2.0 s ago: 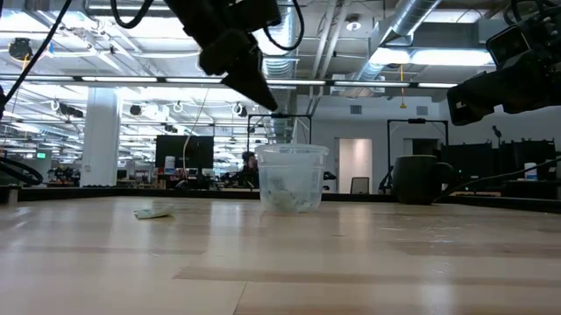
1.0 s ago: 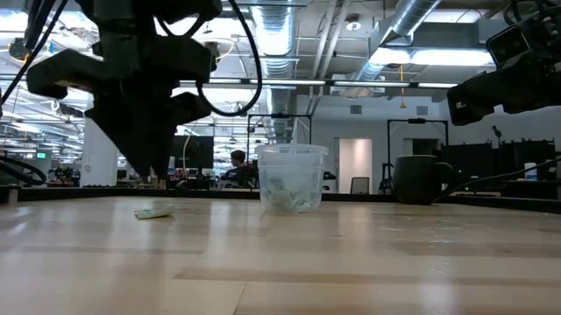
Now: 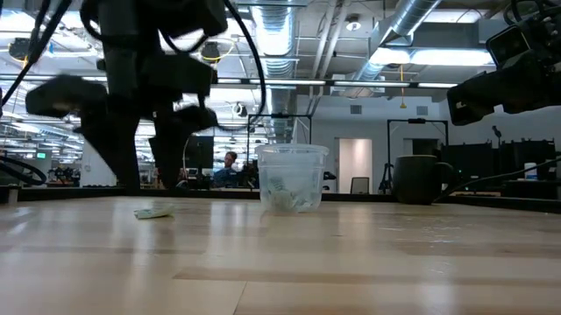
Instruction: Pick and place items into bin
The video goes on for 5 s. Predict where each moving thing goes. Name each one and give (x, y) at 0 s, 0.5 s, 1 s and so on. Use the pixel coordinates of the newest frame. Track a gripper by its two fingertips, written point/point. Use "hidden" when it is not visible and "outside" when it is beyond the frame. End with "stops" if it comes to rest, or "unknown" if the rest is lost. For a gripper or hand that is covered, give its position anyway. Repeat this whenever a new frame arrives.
small white tea bag packet: (153, 212) (153, 211) (153, 207) (152, 196) (191, 145) (253, 99) (283, 94) (290, 93) (297, 92) (297, 128) (297, 164)
robot's left gripper: (173, 191)/(140, 194) (167, 215)/(131, 219) (162, 216)/(139, 218) (159, 208)/(151, 209) (193, 151)/(193, 151) (269, 92)/(268, 92) (300, 87)/(300, 87) (303, 89)/(303, 89) (303, 89)/(302, 89) (307, 89)/(303, 87) (286, 9)/(284, 2)

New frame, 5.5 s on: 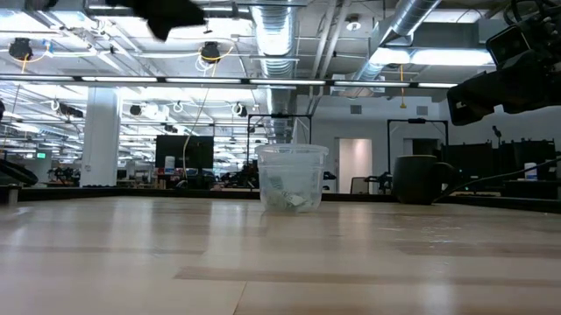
robot's left gripper: (208, 18)/(207, 11) (165, 43)/(162, 37) (151, 72)/(149, 67) (151, 78)/(149, 73) stops

